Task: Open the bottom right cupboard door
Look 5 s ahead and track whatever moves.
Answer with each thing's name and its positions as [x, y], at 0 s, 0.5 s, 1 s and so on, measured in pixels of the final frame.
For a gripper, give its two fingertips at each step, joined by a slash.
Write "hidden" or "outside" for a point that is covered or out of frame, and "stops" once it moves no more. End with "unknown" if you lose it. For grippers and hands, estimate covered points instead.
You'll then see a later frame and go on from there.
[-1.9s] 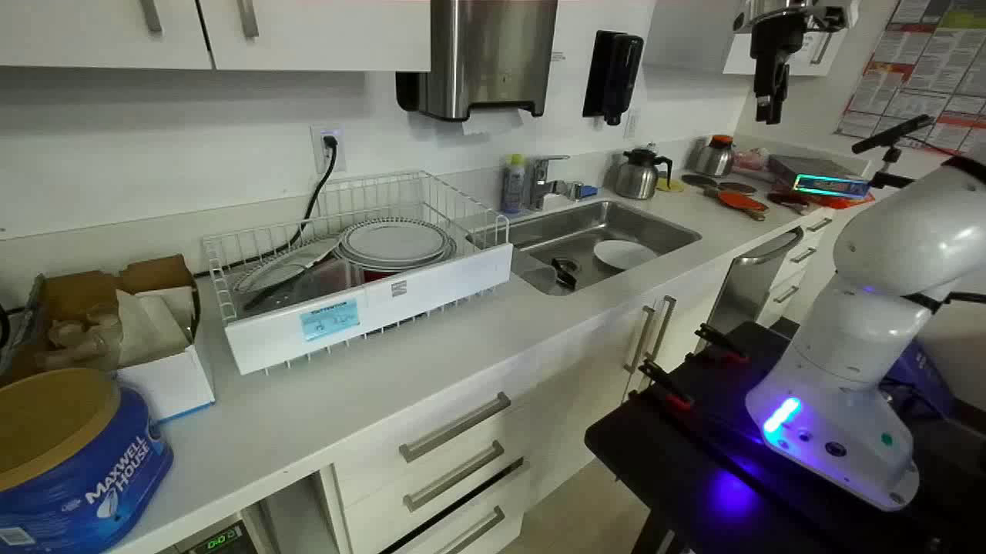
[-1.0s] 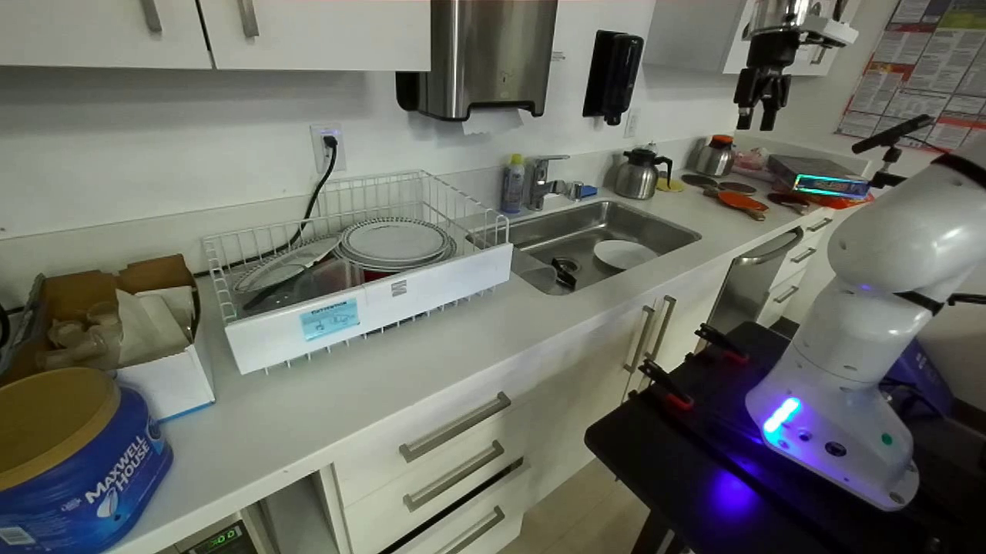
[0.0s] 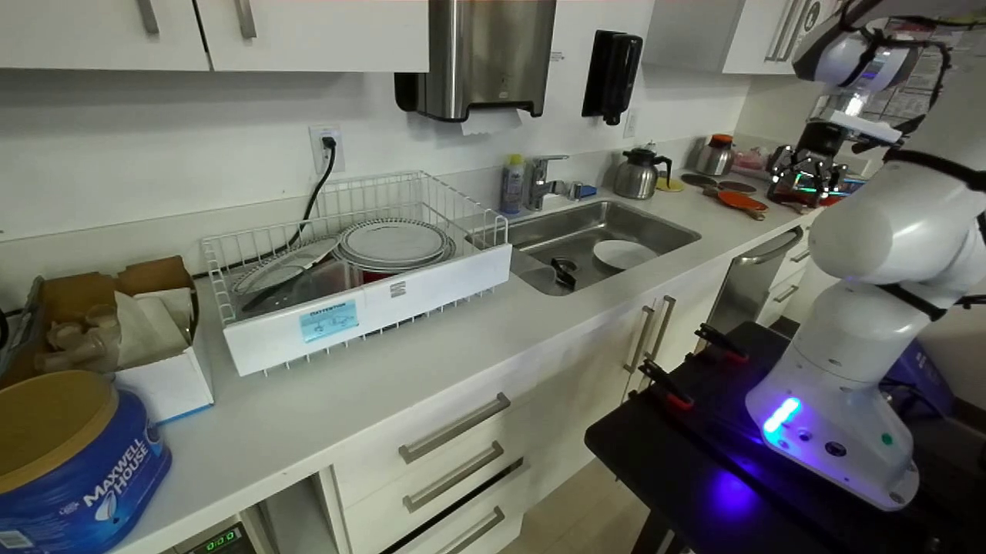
gripper: [808, 206]/[772, 194] [814, 234]/[776, 220] [812, 234]/[774, 220] [798, 265]/[763, 246] [794, 299]/[762, 277] [783, 316]/[757, 291] [780, 316]/[755, 291] [774, 320]/[753, 294] [761, 323]/[751, 296] [743, 322]/[737, 296] [730, 323]/[726, 297]

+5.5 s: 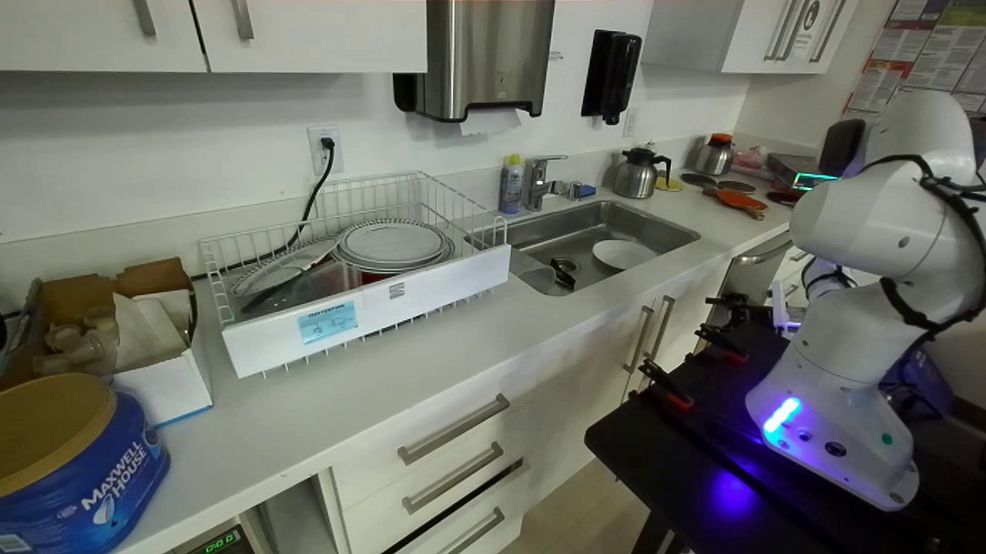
white cupboard door with metal handle: [675, 339] [675, 339] [675, 339] [675, 339] [675, 339] [677, 339] [684, 343] [692, 348] [705, 353] [726, 357] [737, 355]
gripper: [705, 329]/[707, 303] [691, 332]/[696, 308] [678, 336]/[686, 314] [666, 328]/[675, 309] [656, 326]/[661, 316] [659, 322]/[661, 318] [668, 326]/[670, 323] [687, 334]/[688, 331] [722, 347]/[722, 344] [761, 357]/[760, 353] [789, 360]/[787, 357]

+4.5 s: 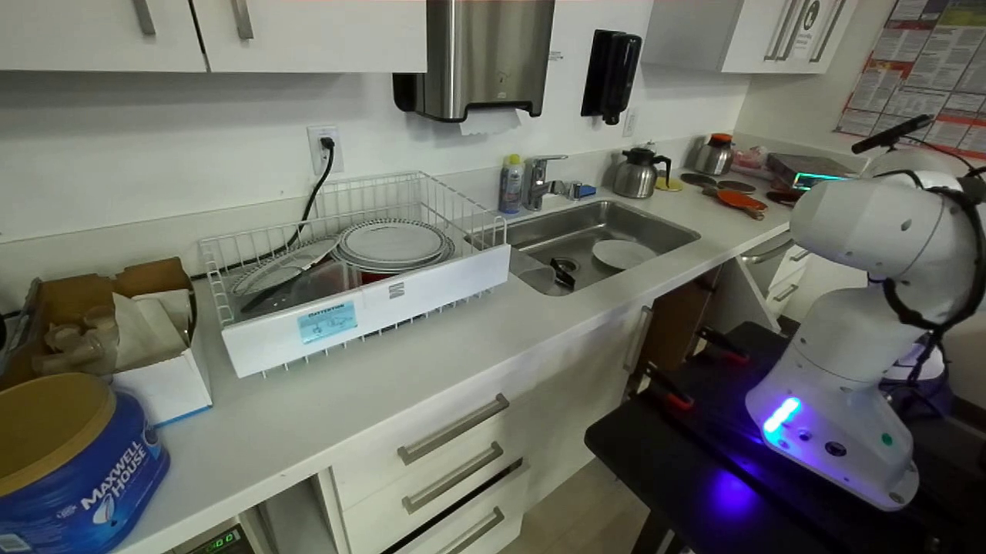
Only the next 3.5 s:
white cupboard door with metal handle: [726, 357] [737, 355] [743, 354] stops
gripper: [759, 356]/[758, 353] [787, 360]/[785, 357] [799, 360]/[793, 349] [815, 358]/[799, 333] [834, 354]/[809, 332] [851, 341]/[821, 320] [868, 313]/[832, 294] [859, 275]/[821, 257]

